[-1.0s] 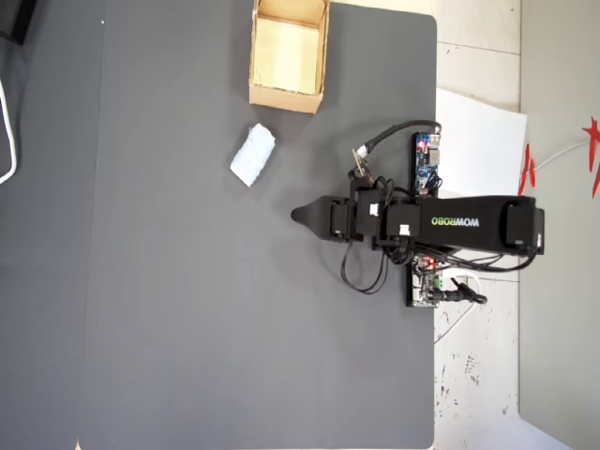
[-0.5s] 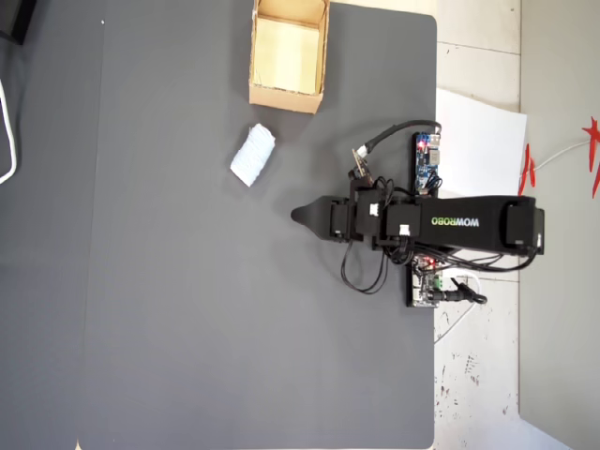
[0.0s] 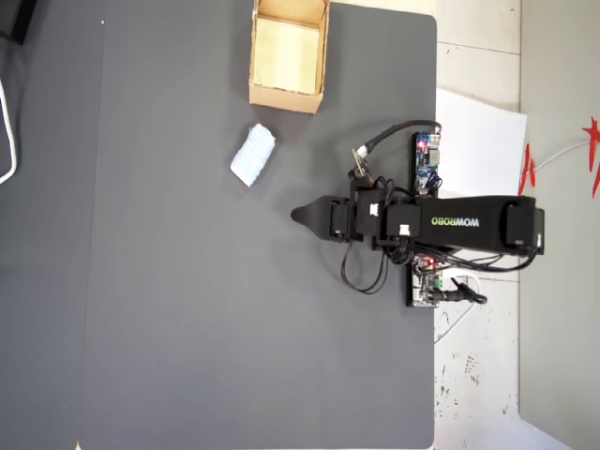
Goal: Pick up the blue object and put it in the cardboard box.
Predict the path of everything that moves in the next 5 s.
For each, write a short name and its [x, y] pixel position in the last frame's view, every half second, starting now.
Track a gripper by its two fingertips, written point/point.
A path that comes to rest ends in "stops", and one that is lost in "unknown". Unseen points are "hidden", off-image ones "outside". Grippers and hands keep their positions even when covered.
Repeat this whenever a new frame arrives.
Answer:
light blue thread spool: [253, 155] [253, 155] [253, 155] [253, 155] [253, 155] [253, 155] [253, 154] [252, 154] [254, 141] [260, 108] [274, 70]
black robot gripper: [292, 216]/[297, 217] [292, 216]/[297, 217] [292, 216]/[297, 217] [292, 216]/[297, 217] [291, 208]/[300, 216] [272, 185]/[288, 209] [260, 168]/[278, 191] [248, 152]/[268, 174] [244, 127]/[264, 150] [252, 92]/[268, 118] [269, 50]/[280, 80]

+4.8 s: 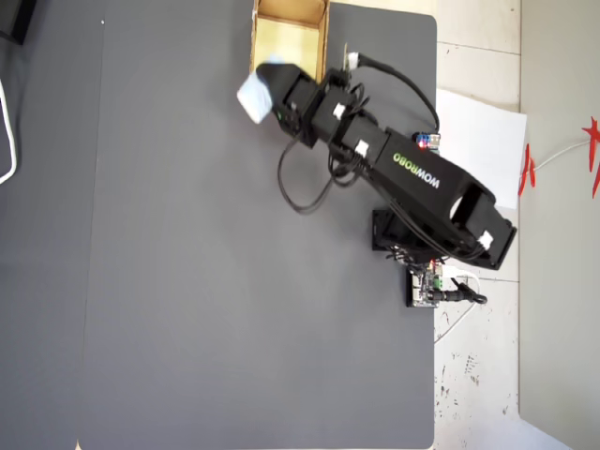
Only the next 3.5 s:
light blue thread spool: [263, 89] [291, 40] [291, 49] stops
black robot gripper: [257, 70]/[271, 98] [288, 19]/[293, 52] [281, 55]/[288, 85] [274, 101]/[283, 126] [277, 172]/[285, 182] [285, 206]/[291, 208] [289, 214]/[294, 216] [290, 217]/[296, 218]

